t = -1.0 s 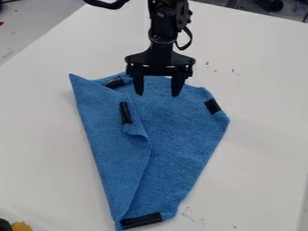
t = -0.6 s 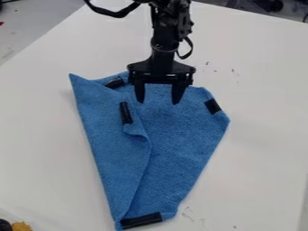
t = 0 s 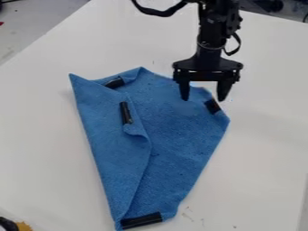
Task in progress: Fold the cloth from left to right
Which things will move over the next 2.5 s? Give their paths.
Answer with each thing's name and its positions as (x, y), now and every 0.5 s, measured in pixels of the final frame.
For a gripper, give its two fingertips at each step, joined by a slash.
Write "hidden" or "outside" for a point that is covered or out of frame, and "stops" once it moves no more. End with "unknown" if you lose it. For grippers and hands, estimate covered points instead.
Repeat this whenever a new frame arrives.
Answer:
blue cloth with black strips: (146, 137) (146, 137) (146, 137) (146, 137) (140, 140) (132, 143)
black robot gripper: (185, 100)/(220, 101) (204, 103)/(235, 105) (211, 109)/(227, 110) (210, 111)/(215, 111) (175, 115)/(179, 115) (132, 120)/(136, 119)

